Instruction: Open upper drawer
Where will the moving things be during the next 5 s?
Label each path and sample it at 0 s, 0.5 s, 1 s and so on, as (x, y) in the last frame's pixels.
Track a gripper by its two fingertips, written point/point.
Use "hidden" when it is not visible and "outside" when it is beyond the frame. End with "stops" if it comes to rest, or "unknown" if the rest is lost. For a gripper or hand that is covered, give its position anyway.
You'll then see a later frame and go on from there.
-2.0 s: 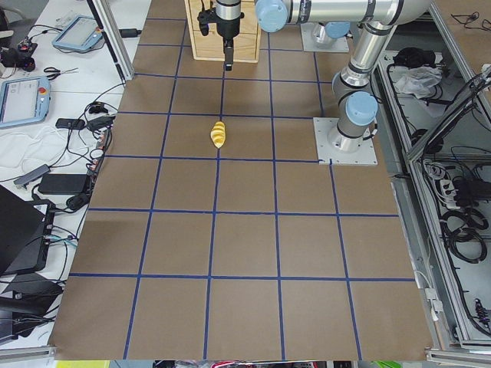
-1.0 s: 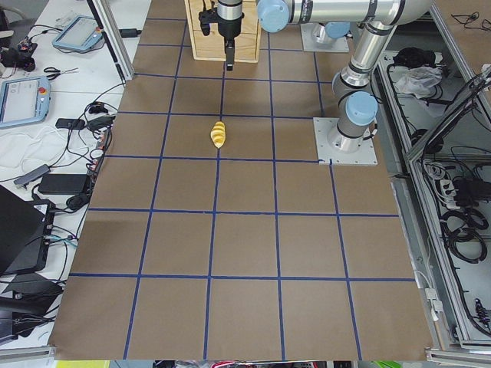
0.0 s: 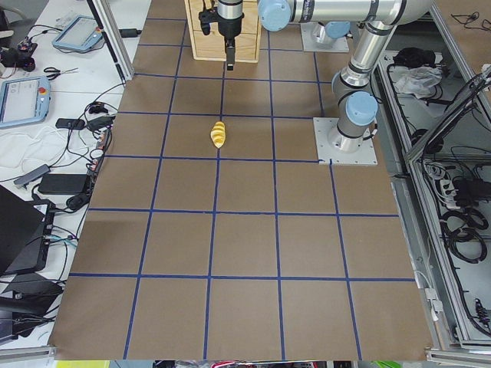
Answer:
black gripper: (229, 70)/(231, 70) (226, 66)/(228, 66) (224, 61)/(226, 61) (225, 51)/(227, 51) (226, 43)/(227, 43) (227, 35)/(228, 35) (226, 32)/(228, 32) (225, 33)/(226, 33) (223, 34)/(225, 34) stops

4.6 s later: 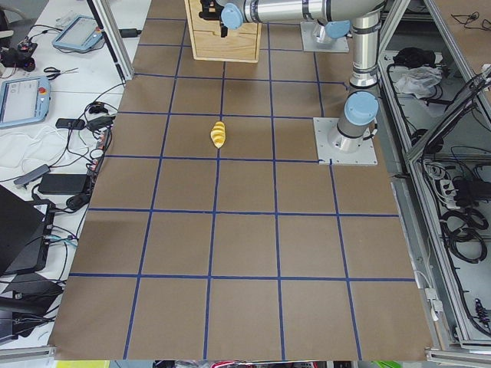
black gripper: (222, 37)/(224, 37) (221, 37)/(223, 37) (220, 37)/(221, 37) (218, 38)/(220, 38) (217, 40)/(219, 40) (216, 42)/(218, 42) (216, 44)/(217, 44) (215, 45)/(217, 45) (214, 46)/(215, 46) stops

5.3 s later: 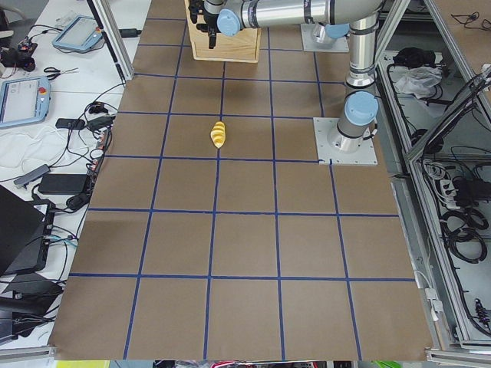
black gripper: (210, 48)/(212, 48) (210, 49)/(211, 49) (209, 50)/(210, 50) (208, 51)/(209, 51) (207, 53)/(209, 53) (206, 54)/(208, 54) (207, 48)/(209, 48) (208, 44)/(209, 44) (206, 52)/(208, 52) (205, 60)/(206, 60) (204, 64)/(206, 64)

